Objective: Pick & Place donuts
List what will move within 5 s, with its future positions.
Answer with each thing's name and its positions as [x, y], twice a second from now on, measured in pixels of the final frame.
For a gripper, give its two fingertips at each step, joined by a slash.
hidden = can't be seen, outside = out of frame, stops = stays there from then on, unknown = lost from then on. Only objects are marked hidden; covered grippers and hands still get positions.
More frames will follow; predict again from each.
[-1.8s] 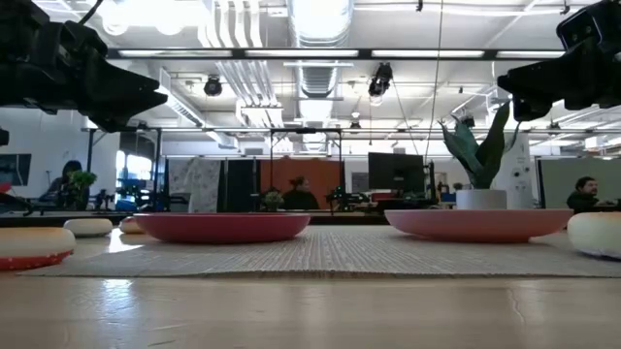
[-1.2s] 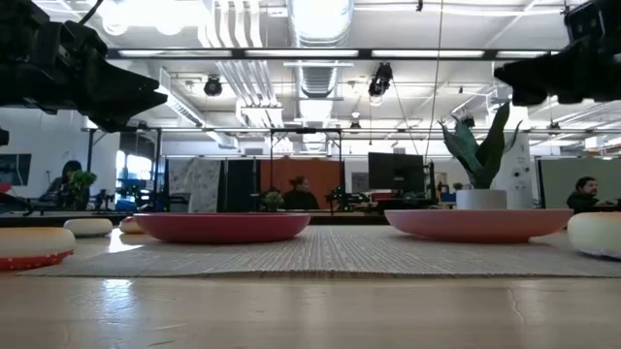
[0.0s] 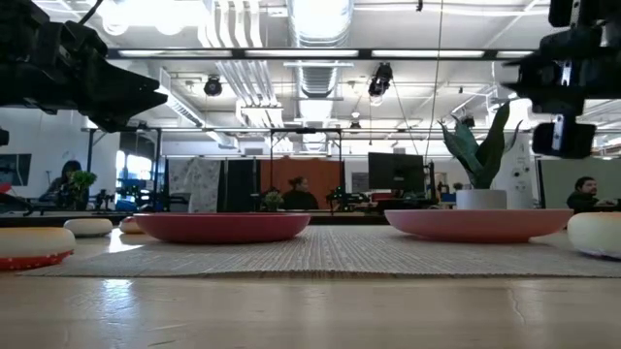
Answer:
small white donut: hidden hidden hidden hidden hidden hidden hidden hidden hidden [545, 198] [537, 211]
robot's right gripper: [504, 70]/[503, 83] outside/[619, 148] outside outside outside outside outside outside outside [550, 198]/[550, 198] [540, 210]/[539, 214]

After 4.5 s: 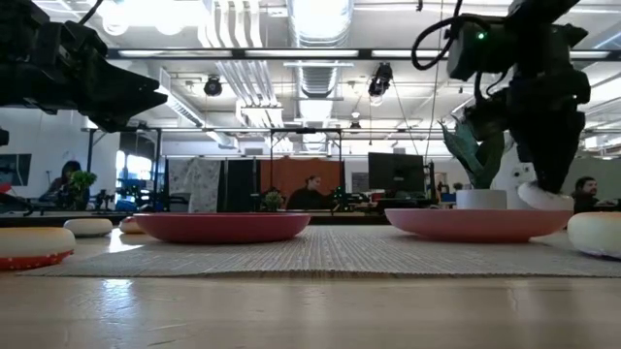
small white donut: [545, 198] [537, 211] hidden hidden hidden hidden hidden hidden hidden hidden hidden
small yellow donut: hidden hidden hidden hidden hidden hidden [570, 155] [519, 190] hidden hidden hidden
robot's right gripper: [550, 198]/[550, 198] [540, 210]/[539, 214] [601, 171]/[577, 179] outside outside outside outside [510, 189]/[510, 190] [494, 193]/[493, 195] [507, 102]/[489, 119] [339, 37]/[337, 60]

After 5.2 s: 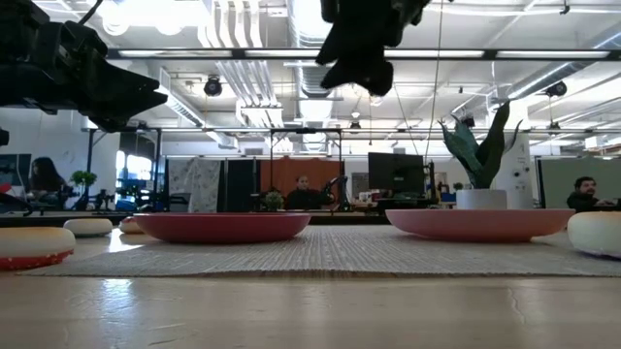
small pink-frosted donut: [139, 225] [139, 225] [139, 225] [139, 225] [139, 225] [141, 225] hidden hidden hidden [285, 111] [337, 134]
robot's left gripper: [162, 101]/[156, 91] [160, 82]/[158, 63] [164, 104]/[164, 85] [134, 137]/[140, 125] [118, 192]/[130, 185] [125, 216]/[137, 208] [148, 224]/[156, 219] [197, 179]/[197, 178] [232, 105]/[232, 105] [276, 98]/[276, 98] [277, 105]/[277, 105]
robot's right gripper: [323, 66]/[327, 84] [321, 67]/[330, 83] [320, 71]/[330, 87] [326, 75]/[334, 89] [328, 83]/[335, 96] [328, 84]/[336, 96] [330, 87]/[338, 99] [317, 96]/[327, 107] [280, 93]/[291, 115] [279, 95]/[294, 122] [287, 109]/[293, 120]

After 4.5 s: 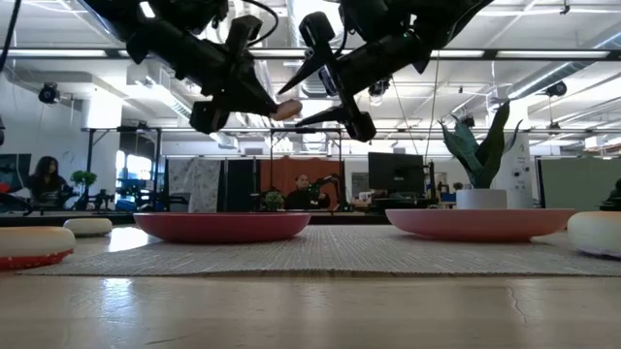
small pink-frosted donut: [285, 111] [337, 134] [389, 157] [430, 175] hidden hidden hidden hidden hidden hidden hidden
small blue-frosted donut: [88, 228] [88, 228] [88, 228] [88, 228] [88, 228] [88, 228] [88, 228] [88, 228] [88, 228] [86, 227] [120, 175]
robot's left gripper: [276, 98]/[276, 98] [277, 105]/[277, 105] [273, 102]/[279, 86] [270, 85]/[277, 62] [269, 87]/[276, 64] [251, 111]/[260, 90] [82, 161]/[95, 157] [87, 187]/[101, 181] [99, 205]/[107, 206] [91, 227]/[97, 231] [104, 205]/[104, 205]
robot's right gripper: [279, 95]/[294, 122] [287, 109]/[293, 120] [320, 130]/[320, 130] [434, 186]/[434, 186] [445, 209]/[447, 210] [449, 192]/[461, 192] [426, 154]/[435, 156] [415, 155]/[425, 158] [415, 154]/[424, 158] [414, 155]/[424, 158] [381, 133]/[389, 142]

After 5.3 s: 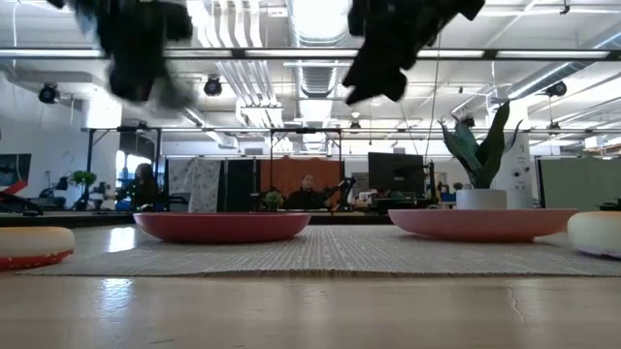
small blue-frosted donut: [175, 97] hidden hidden [291, 1] [299, 5] [308, 9] [377, 115] [428, 198] [429, 207] stops
robot's left gripper: [181, 64]/[181, 64] outside outside outside outside outside [278, 64]/[280, 39] [268, 44]/[270, 16] [269, 49]/[272, 21] [190, 75]/[190, 45] [26, 80]/outside
robot's right gripper: [345, 85]/[347, 100] outside/[302, 7] outside outside outside outside [412, 124]/[412, 124] [433, 202]/[433, 202] [427, 199]/[434, 205] [424, 166]/[424, 170] [392, 136]/[386, 143]

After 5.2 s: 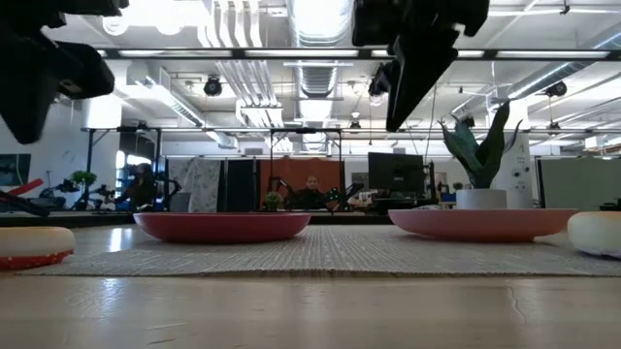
large red-frosted donut: [23, 248] [23, 248] [23, 248] [22, 247] [19, 246] hidden hidden hidden hidden hidden [350, 1]
robot's left gripper: [32, 85]/outside [22, 144]/outside [63, 104]/[29, 84] [31, 173]/outside [10, 193]/[7, 193] outside outside outside outside outside outside
robot's right gripper: [399, 120]/[392, 129] [433, 104]/[423, 111] [449, 93]/[434, 101] [442, 95]/[429, 101] [422, 82]/[410, 89] outside outside outside outside outside [374, 5]/[373, 5]

